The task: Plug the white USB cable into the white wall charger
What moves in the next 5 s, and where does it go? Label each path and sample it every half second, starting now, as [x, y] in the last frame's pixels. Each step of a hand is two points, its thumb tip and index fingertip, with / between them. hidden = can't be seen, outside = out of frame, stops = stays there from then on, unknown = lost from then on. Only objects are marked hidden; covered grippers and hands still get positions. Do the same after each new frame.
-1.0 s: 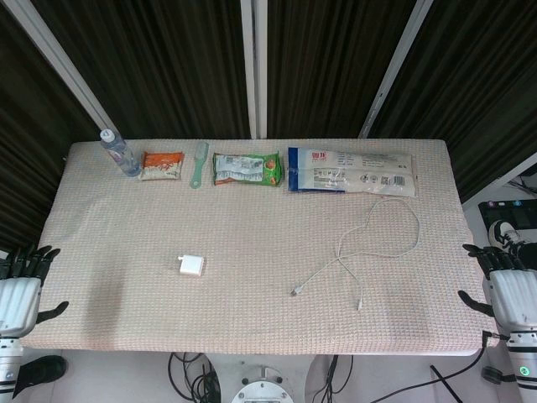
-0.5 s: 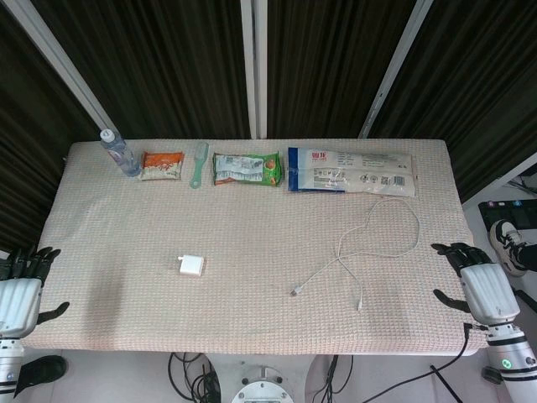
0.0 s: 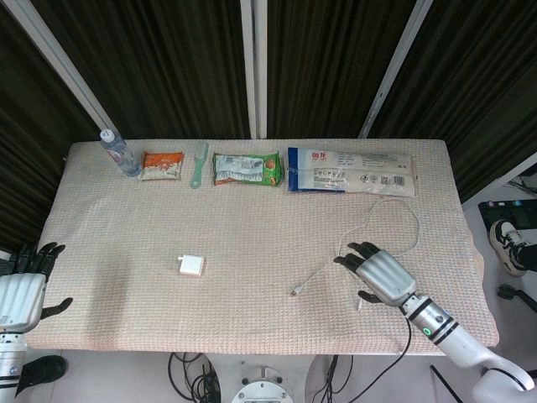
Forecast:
white USB cable: [365, 252] [365, 252] [365, 252] [365, 252] [365, 252] [365, 251] [369, 245] [376, 238] stops
left robot hand: [72, 299]/[65, 246] [71, 300]/[62, 247] [72, 299]/[64, 246] [72, 299]/[64, 246] [72, 300]/[65, 247] [74, 299]/[67, 246] [98, 290]/[99, 241] [153, 280]/[165, 241] [187, 280]/[201, 250] [187, 276]/[198, 252] [190, 275]/[197, 254]
right robot hand: [359, 292]/[334, 260] [315, 290]/[294, 275] [308, 294]/[292, 282] [304, 292]/[291, 284] [301, 292]/[291, 285] [300, 290]/[292, 284] [308, 274]/[301, 267] [327, 249]/[320, 242] [339, 241]/[333, 234] [336, 244]/[331, 238] [337, 245]/[331, 238]

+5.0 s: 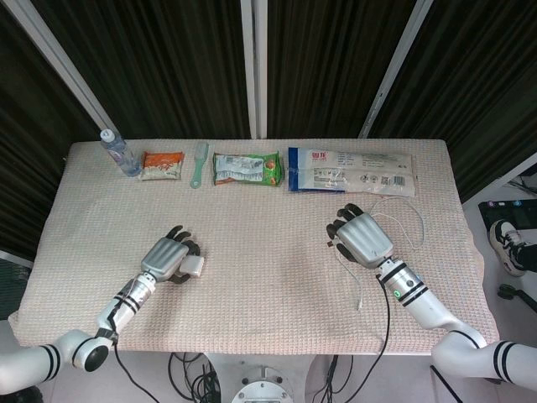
white USB cable: [378, 237] [372, 238] [357, 239] [345, 239] [341, 240] stops
white wall charger: [191, 265] [191, 257] [194, 244] [207, 237] [216, 233] [219, 234] [223, 234] stops
left robot hand: [190, 275]/[197, 254] [190, 269]/[196, 247] [195, 257]/[197, 233] [210, 249]/[208, 225] [219, 245]/[216, 222] [221, 246]/[220, 222] [226, 247]/[224, 222] stops
right robot hand: [337, 245]/[331, 238] [318, 250]/[312, 243] [279, 246]/[275, 240] [253, 236]/[250, 229] [247, 236]/[243, 229] [243, 234]/[238, 227] [242, 233]/[238, 226] [240, 235]/[236, 228] [239, 236]/[236, 230] [238, 236]/[235, 229] [240, 240]/[234, 227]

